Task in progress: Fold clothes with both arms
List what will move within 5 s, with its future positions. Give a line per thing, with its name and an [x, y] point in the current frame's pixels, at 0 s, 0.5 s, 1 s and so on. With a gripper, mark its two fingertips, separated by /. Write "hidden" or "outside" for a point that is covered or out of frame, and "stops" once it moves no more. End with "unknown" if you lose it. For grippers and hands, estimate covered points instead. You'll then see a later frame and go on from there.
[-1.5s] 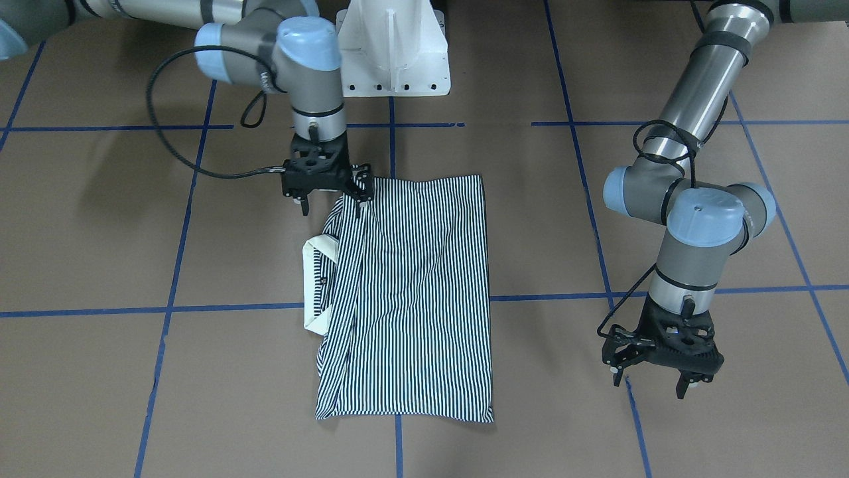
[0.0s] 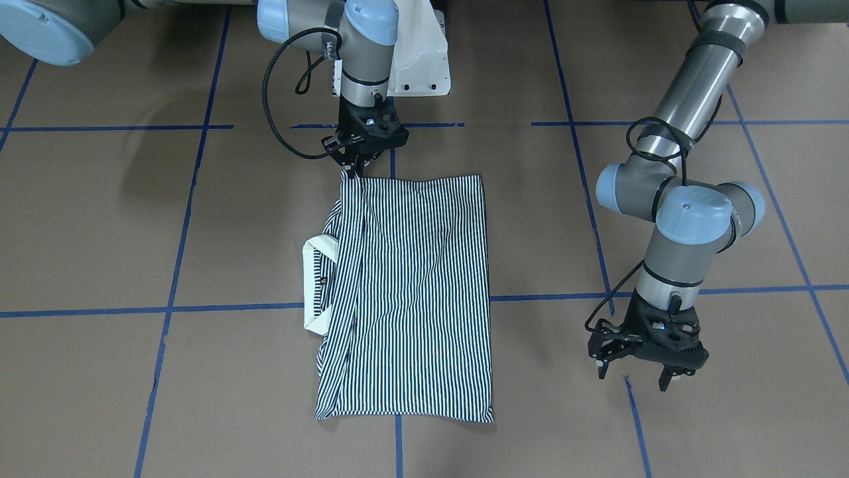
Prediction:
robot's left gripper: [659, 388]/[603, 376] [657, 387]/[601, 375] [656, 386]/[600, 375] [654, 386]/[599, 374] [651, 384]/[595, 372] [648, 383]/[593, 371] [647, 383]/[592, 371] [646, 383]/[591, 370] [643, 381]/[588, 369] [638, 380]/[584, 367] [612, 339]/[560, 327]
robot's right gripper: [361, 175]/[349, 178] [333, 178]/[333, 178] [311, 168]/[311, 168] [325, 166]/[297, 169] [343, 191]/[311, 194] [340, 196]/[326, 198] [336, 200]/[324, 201] [328, 197]/[328, 197] [307, 194]/[307, 194] [317, 192]/[293, 194] [329, 179]/[282, 185]

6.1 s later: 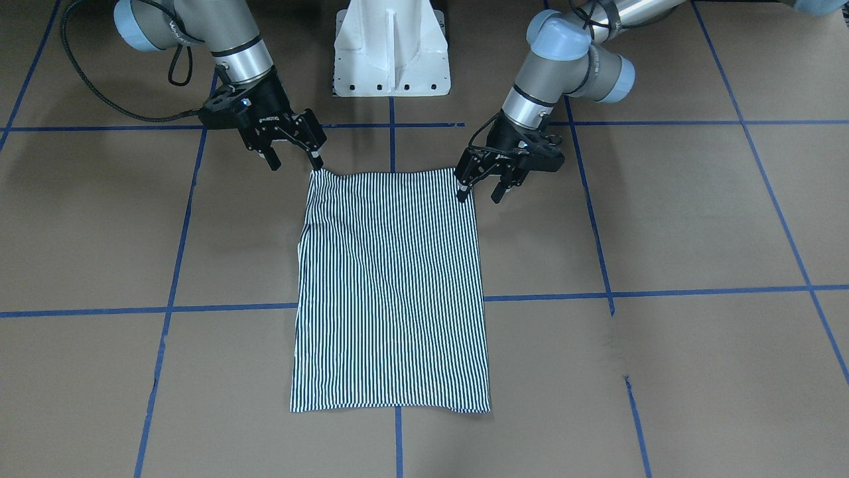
robot's left gripper: [495, 202]/[460, 201] [482, 202]/[462, 203] [472, 190]/[453, 190] [472, 186]/[453, 186] [475, 176]/[455, 176] [469, 169]/[449, 169] [466, 168]/[447, 168] [469, 168]/[447, 170] [471, 171]/[451, 173] stops

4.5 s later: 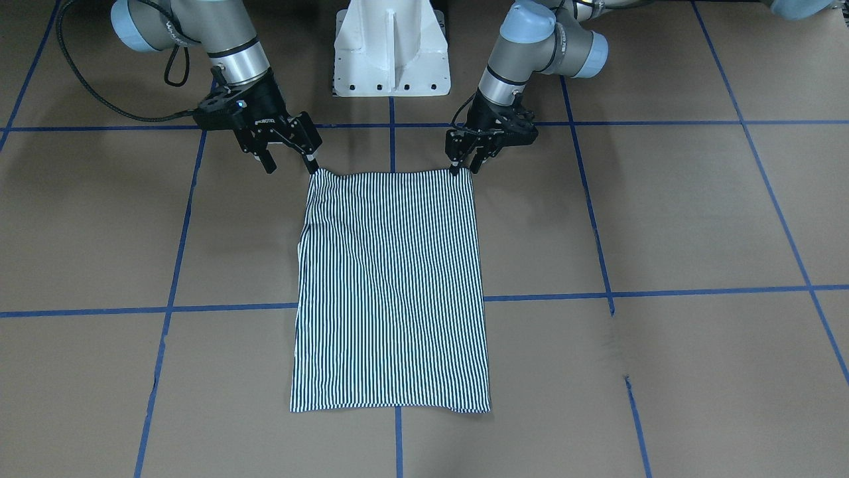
black-and-white striped shirt: [391, 295] [391, 295] [391, 295] [391, 295] [391, 295] [391, 295] [391, 295] [391, 295] [391, 295] [391, 295] [388, 277]
robot's left gripper: [472, 173]/[452, 175] [467, 174]/[455, 175] [461, 175]/[461, 175] [461, 175]/[460, 175] [460, 174]/[459, 174] [460, 173]/[459, 173] [459, 173]/[459, 173] [460, 173]/[459, 173] [460, 173]/[459, 173] [459, 173]/[458, 173] [458, 146]/[457, 146]
robot's right gripper: [314, 174]/[275, 174] [315, 174]/[276, 174] [318, 174]/[280, 173] [344, 178]/[316, 168] [349, 191]/[322, 180] [351, 195]/[324, 184] [356, 202]/[329, 191] [354, 198]/[326, 187] [352, 197]/[329, 187] [343, 193]/[343, 193] [335, 158]/[335, 158]

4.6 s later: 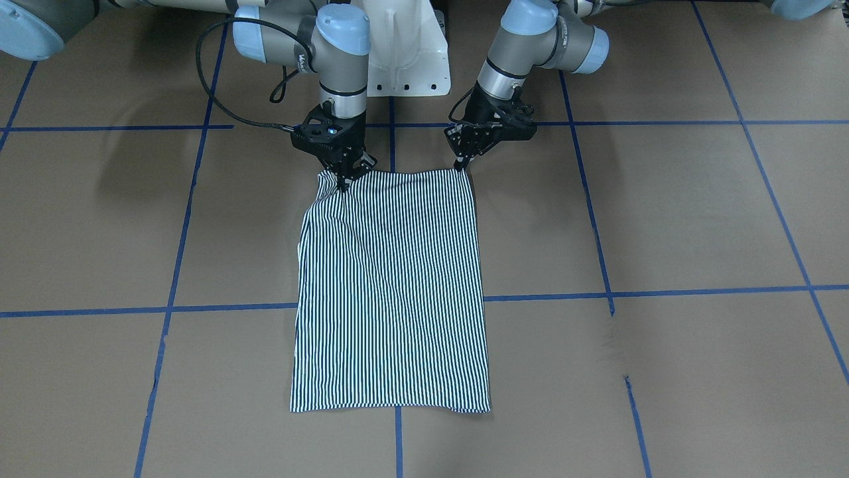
black-and-white striped shirt: [391, 295] [387, 270] [382, 245] [378, 228] [377, 246] stops
robot's left gripper: [458, 171]/[458, 171] [460, 126]/[459, 126] [463, 87]/[462, 87] [455, 159]/[454, 159] [455, 228]/[454, 228] [453, 258]/[452, 258] [456, 269]/[454, 269] [498, 258]/[462, 254] [522, 255]/[472, 245] stops
robot's right gripper: [344, 190]/[343, 190] [330, 138]/[329, 138] [320, 111]/[319, 111] [324, 161]/[323, 161] [326, 216]/[325, 216] [327, 257]/[326, 257] [323, 269]/[321, 269] [358, 270]/[319, 260] [382, 243]/[335, 239] [374, 241]/[328, 239] [356, 272]/[308, 269]

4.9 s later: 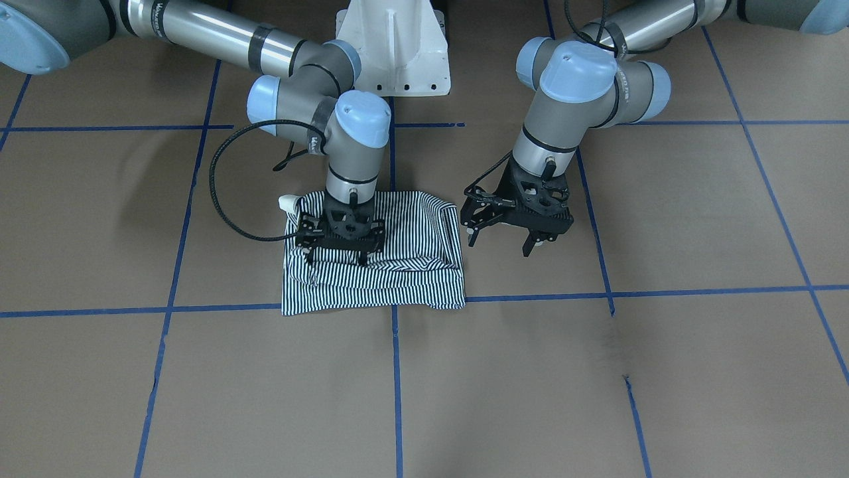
black-and-white striped shirt: [375, 251] [369, 260] [365, 266] [365, 266] [365, 266] [365, 265] [366, 265] [366, 264] [374, 260] [383, 256] [387, 254]
robot's left gripper: [523, 254]/[472, 245] [522, 253]/[472, 243] [503, 243]/[455, 237] [456, 220]/[412, 213] [443, 234]/[407, 229] [438, 241]/[410, 237] [430, 229]/[410, 225] [427, 214]/[426, 214] [436, 213]/[436, 213] [465, 205]/[464, 205] [482, 213]/[460, 207]
robot's right gripper: [361, 264]/[314, 262] [323, 330]/[270, 324] [337, 335]/[280, 330] [337, 332]/[278, 328] [332, 329]/[273, 325] [328, 328]/[269, 324] [325, 328]/[267, 324] stops

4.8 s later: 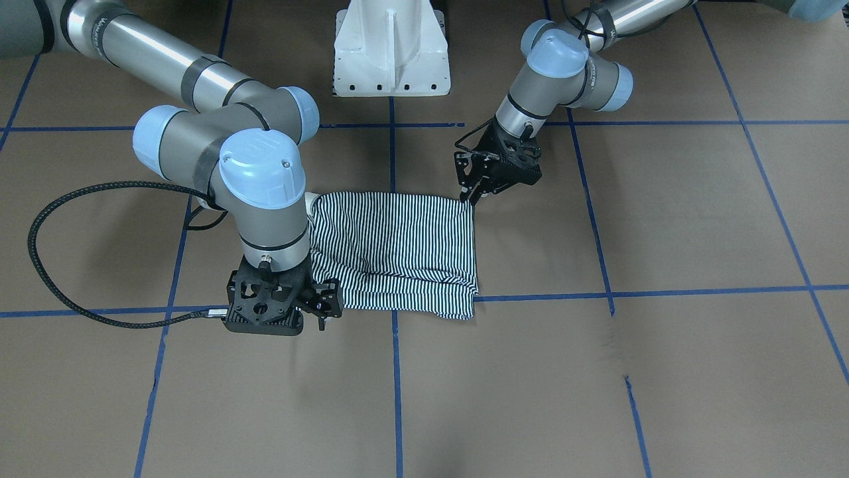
robot's left gripper: [470, 204]/[462, 202] [493, 226]/[453, 216] [481, 262]/[434, 259] [476, 271]/[430, 269] [477, 277]/[430, 276] [501, 314]/[453, 315] [513, 338]/[462, 335] [556, 287]/[496, 277] [765, 266]/[692, 243] outside/[810, 217] outside
robot's right gripper: [321, 327]/[263, 323] [323, 323]/[266, 320] [322, 323]/[265, 320] [321, 323]/[264, 320] [320, 324]/[263, 321] [318, 325]/[261, 322] [314, 325]/[257, 323] [239, 325]/[176, 327] outside outside outside

